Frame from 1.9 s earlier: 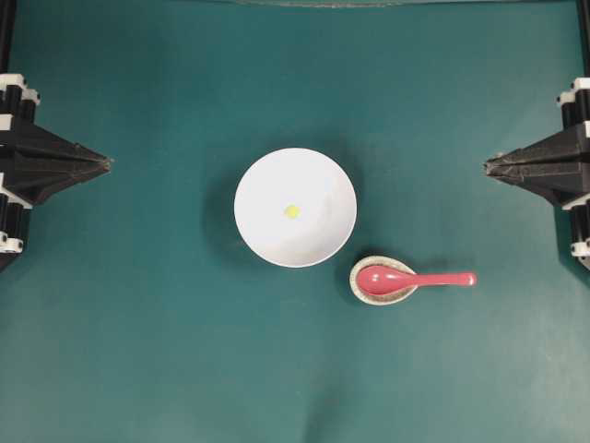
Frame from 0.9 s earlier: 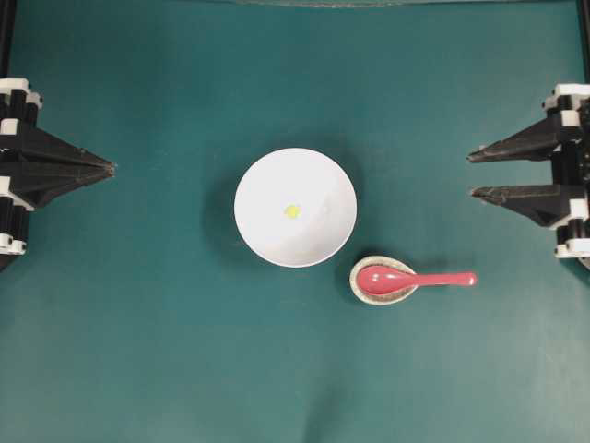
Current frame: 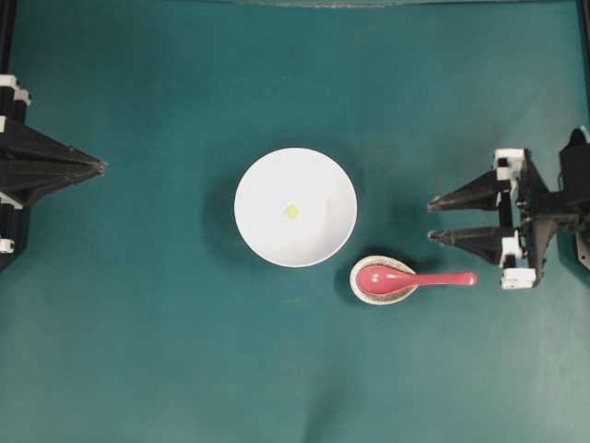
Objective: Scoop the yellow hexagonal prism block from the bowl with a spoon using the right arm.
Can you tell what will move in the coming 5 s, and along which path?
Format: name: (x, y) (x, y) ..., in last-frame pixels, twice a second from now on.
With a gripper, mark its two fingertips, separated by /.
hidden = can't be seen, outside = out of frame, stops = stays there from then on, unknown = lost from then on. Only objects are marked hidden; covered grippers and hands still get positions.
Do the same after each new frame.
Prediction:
robot's right gripper: (442, 246)/(439, 195) (436, 285)/(432, 235) (437, 296)/(435, 247) (432, 300)/(431, 253) (433, 292)/(432, 260) (434, 290)/(433, 268) (435, 295)/(434, 266) (435, 305)/(434, 260) (434, 301)/(433, 256) (433, 298)/(432, 254) (433, 292)/(432, 260)

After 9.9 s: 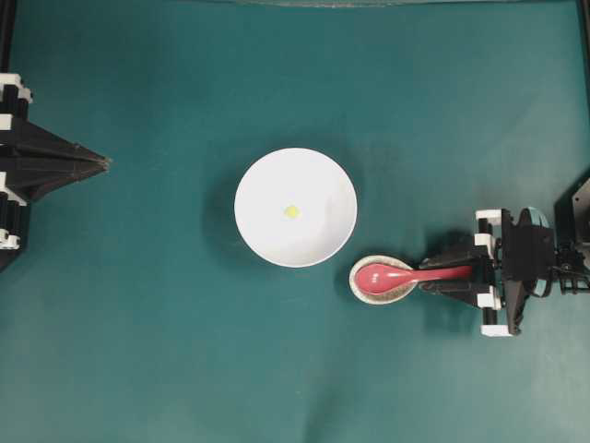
red spoon: (408, 277) (408, 277) (408, 277) (408, 277) (408, 275) (407, 276) (400, 279) (363, 236) (353, 227) (343, 221) (338, 216)
robot's right gripper: (430, 296)/(429, 254) (432, 294)/(430, 252) (431, 294)/(430, 252) (430, 295)/(428, 253) (430, 292)/(429, 257) (430, 291)/(428, 259) (428, 298)/(424, 263) (390, 251)/(391, 217) (379, 229)/(382, 198) (363, 231)/(366, 201) (355, 214)/(361, 184)

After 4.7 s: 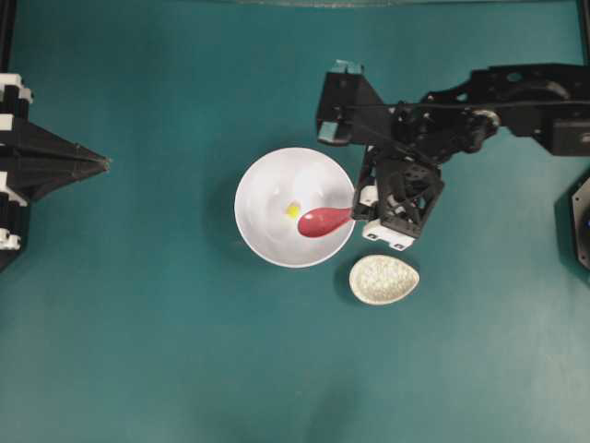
red spoon: (339, 218) (338, 215) (336, 212) (331, 209) (321, 207) (311, 203) (303, 196) (297, 193) (293, 190) (289, 189) (286, 187)
yellow hexagonal block: (292, 211) (292, 211) (292, 211) (288, 210) (279, 206) (270, 199) (261, 193) (256, 192) (255, 191) (254, 191) (250, 190)
robot's right gripper: (357, 226)/(362, 196) (354, 215)/(360, 185) (350, 218)/(357, 189) (347, 219)/(354, 190) (332, 214)/(339, 186) (319, 209)/(327, 181) (312, 202)/(319, 173) (308, 200)/(315, 170) (304, 198)/(312, 168) (299, 195)/(306, 165) (295, 193)/(303, 164)

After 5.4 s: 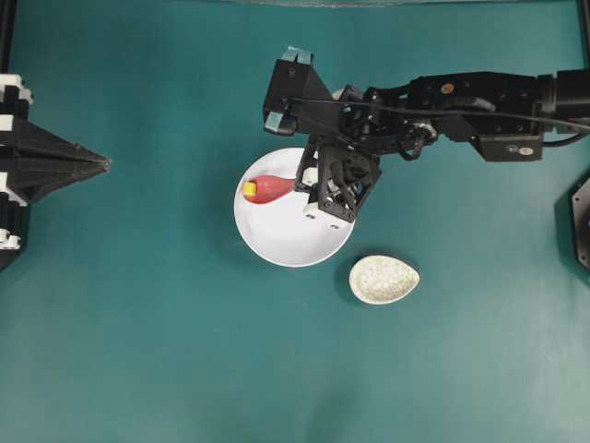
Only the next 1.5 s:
red spoon: (286, 186) (287, 179) (302, 159) (331, 151)
yellow hexagonal block: (249, 189) (251, 182) (270, 159) (306, 150)
robot's right gripper: (296, 193)/(303, 163) (299, 188)/(306, 157) (322, 170)/(329, 138) (359, 168)/(365, 134)

